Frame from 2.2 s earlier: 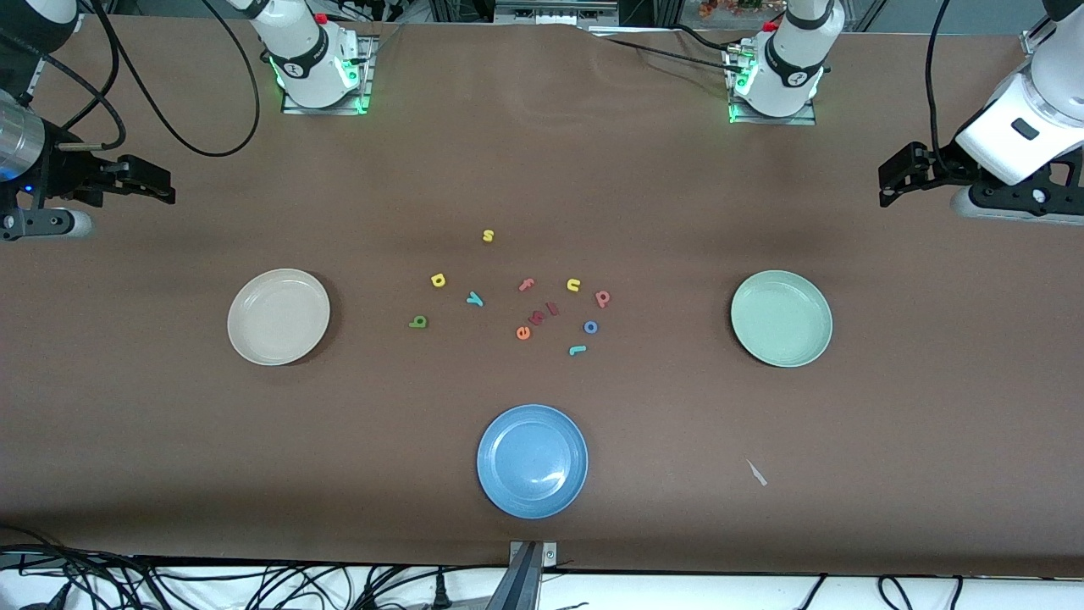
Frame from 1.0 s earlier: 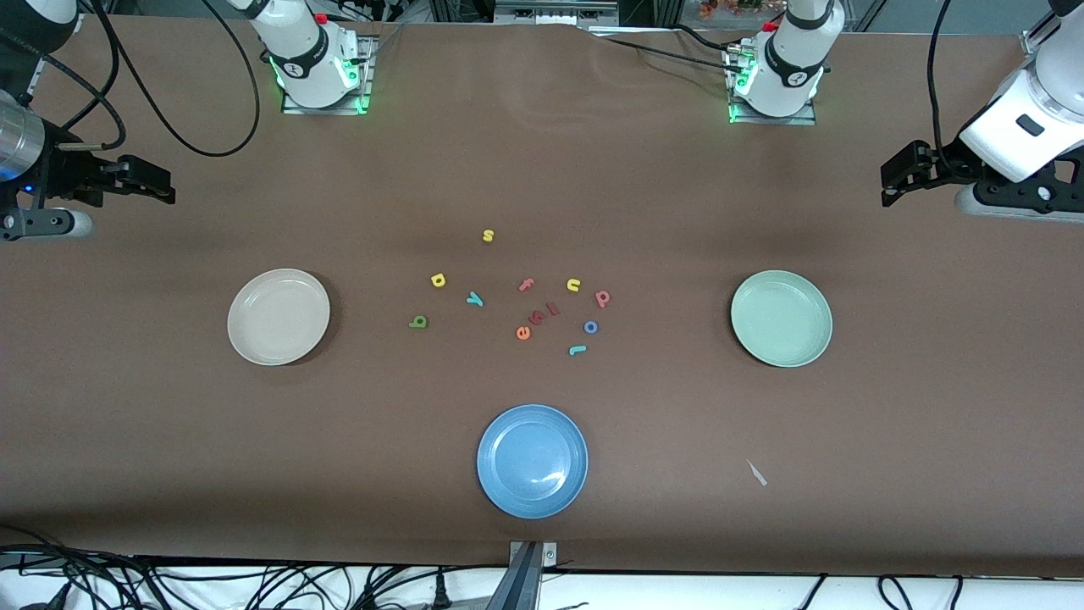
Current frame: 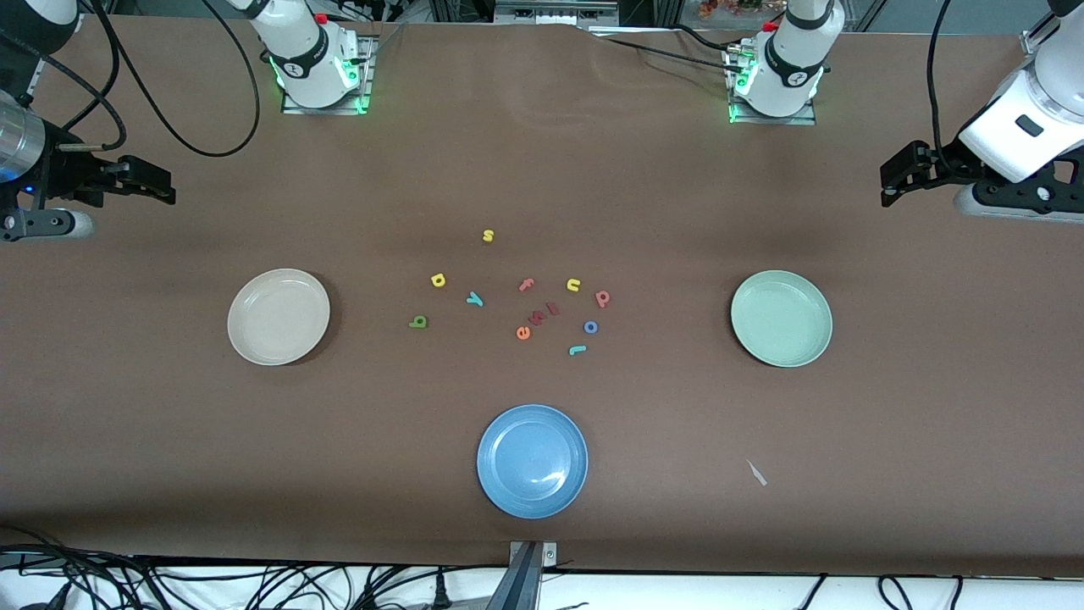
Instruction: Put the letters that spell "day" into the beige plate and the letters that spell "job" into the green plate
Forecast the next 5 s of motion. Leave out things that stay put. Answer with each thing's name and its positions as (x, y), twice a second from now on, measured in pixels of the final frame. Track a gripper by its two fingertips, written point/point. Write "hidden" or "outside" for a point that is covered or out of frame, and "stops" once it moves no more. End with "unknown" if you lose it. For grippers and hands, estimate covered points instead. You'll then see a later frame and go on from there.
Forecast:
robot's left gripper: (882, 202)/(952, 208) (882, 202)/(952, 208) (882, 202)/(952, 208) (882, 202)/(952, 208) (865, 203)/(934, 211) (807, 212)/(870, 225) (726, 254)/(779, 271) (648, 278)/(695, 296) (595, 292)/(637, 312) (570, 301)/(601, 316) (573, 315)/(600, 328)
robot's right gripper: (105, 201)/(171, 198) (108, 196)/(174, 193) (110, 196)/(175, 193) (143, 222)/(206, 215) (196, 252)/(254, 242) (247, 278)/(303, 265) (307, 299)/(358, 288) (327, 320)/(366, 287) (357, 346)/(379, 303) (394, 341)/(411, 300) (407, 336)/(420, 296)

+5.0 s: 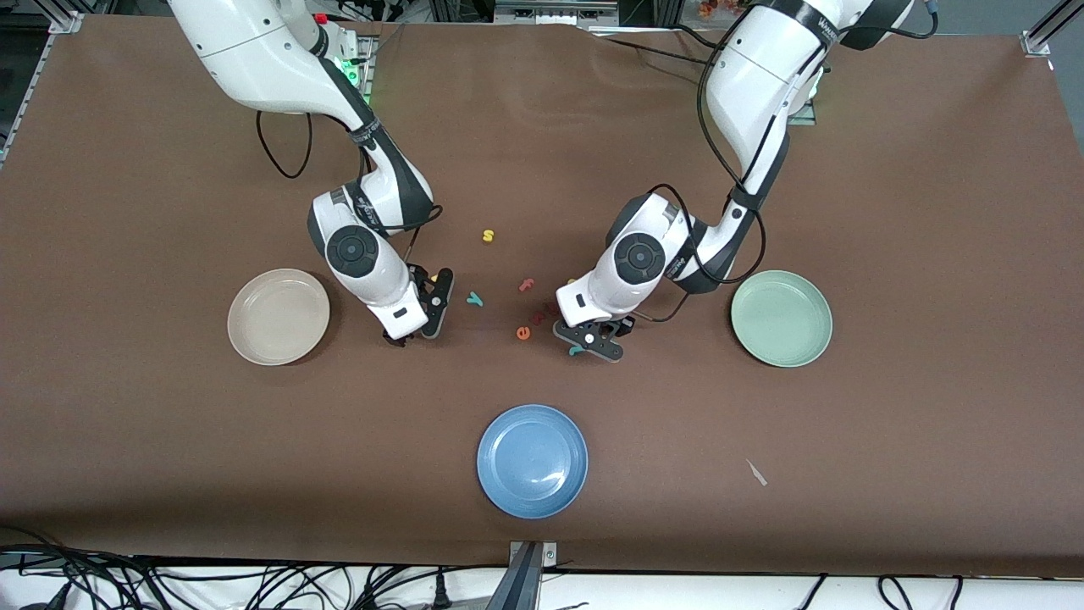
robot's left gripper: (572, 315)/(600, 328) (575, 316)/(600, 329) (581, 321)/(597, 328) (584, 323)/(595, 328) (629, 320)/(641, 324) (701, 308)/(714, 311) (762, 299)/(775, 300) (778, 307)/(791, 309) (786, 305)/(799, 307) (766, 302)/(800, 309) (712, 284)/(758, 292)
robot's right gripper: (408, 336)/(421, 296) (411, 337)/(419, 304) (414, 333)/(418, 315) (414, 331)/(417, 319) (409, 327)/(412, 314) (344, 317)/(350, 305) (285, 313)/(295, 304) (278, 307)/(291, 304) (290, 301)/(332, 295) (355, 279)/(401, 281) (402, 280)/(445, 277)

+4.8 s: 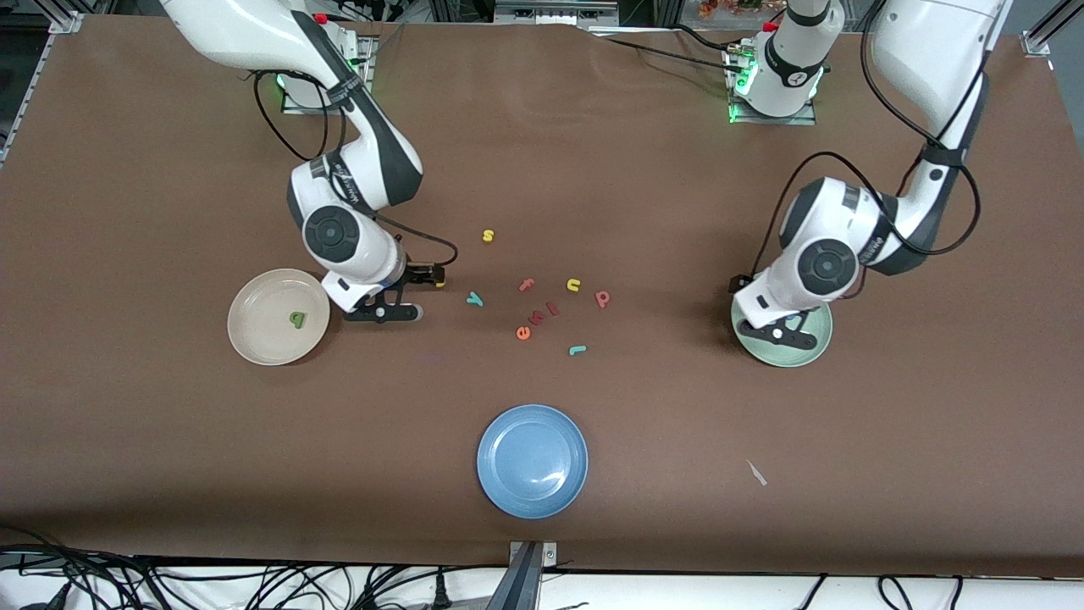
robot's left gripper: (740, 292)/(786, 302) (677, 275)/(723, 282) (623, 283)/(669, 282) (593, 291)/(615, 290) (592, 294)/(610, 293) (591, 297)/(607, 296) (593, 298)/(605, 297) (613, 304)/(625, 302) (669, 305)/(682, 305) (720, 307)/(734, 309) (758, 304)/(771, 306)
robot's right gripper: (387, 282)/(432, 281) (404, 283)/(447, 273) (407, 286)/(449, 273) (418, 285)/(459, 271) (419, 286)/(459, 272) (418, 285)/(458, 270) (414, 286)/(454, 270) (413, 289)/(451, 268) (414, 292)/(449, 270) (419, 289)/(447, 271) (422, 288)/(444, 274)

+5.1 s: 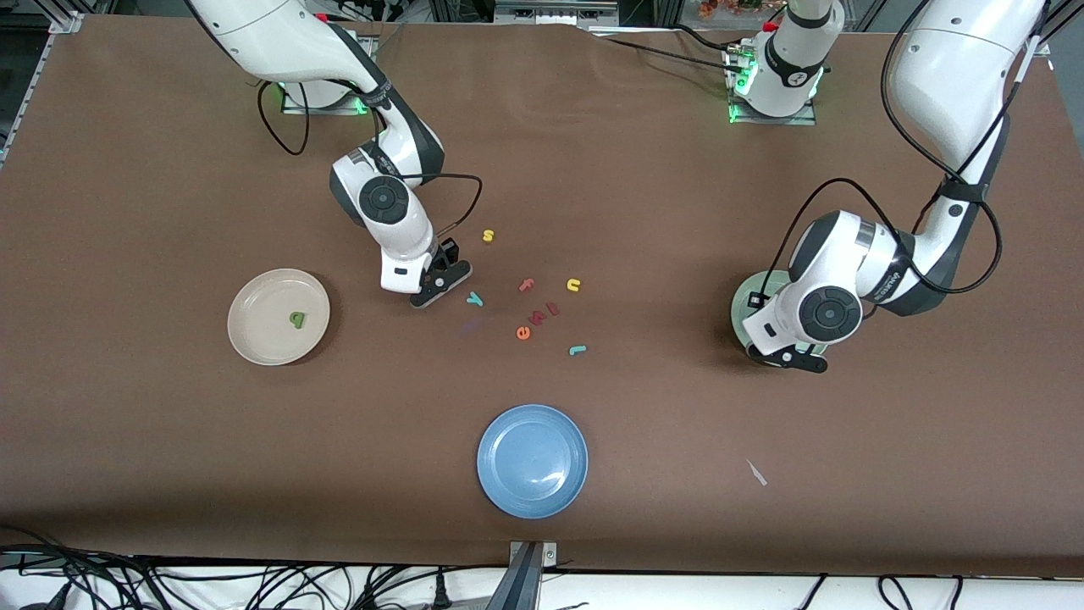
robot's left gripper: (770, 303)/(783, 306) (764, 296)/(777, 299) (766, 298)/(779, 301) (752, 296)/(790, 305) (737, 302)/(783, 314) (711, 307)/(759, 322) (685, 302)/(733, 309) (625, 308)/(672, 316) (596, 318)/(636, 337) (599, 319)/(626, 355) (574, 323)/(595, 361)
robot's right gripper: (423, 288)/(444, 274) (424, 288)/(443, 275) (428, 287)/(445, 275) (431, 286)/(444, 277) (433, 286)/(443, 279) (372, 298)/(384, 292) (298, 308)/(311, 303) (288, 308)/(314, 296) (321, 303)/(362, 278) (376, 306)/(410, 272) (411, 314)/(436, 276)

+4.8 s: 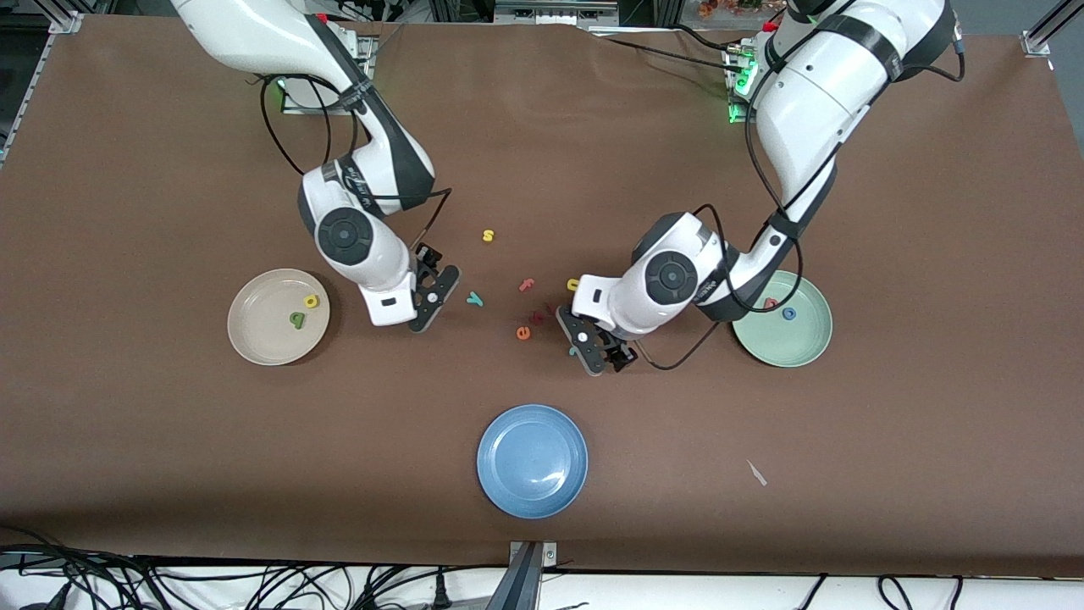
robot's left gripper: (584, 318)/(606, 356) (574, 339)/(589, 368) (574, 344)/(585, 366) (575, 344)/(584, 363) (579, 351)/(580, 354) (589, 348)/(591, 351) (657, 339)/(659, 342) (736, 338)/(739, 341) (772, 335)/(775, 338) (768, 328)/(770, 331) (763, 326)/(765, 329)
robot's right gripper: (404, 312)/(430, 274) (423, 318)/(447, 280) (437, 321)/(459, 283) (437, 323)/(460, 285) (437, 323)/(460, 285) (437, 323)/(460, 284) (451, 318)/(473, 280) (459, 317)/(481, 279) (461, 317)/(480, 283) (466, 312)/(478, 288) (470, 307)/(475, 296)

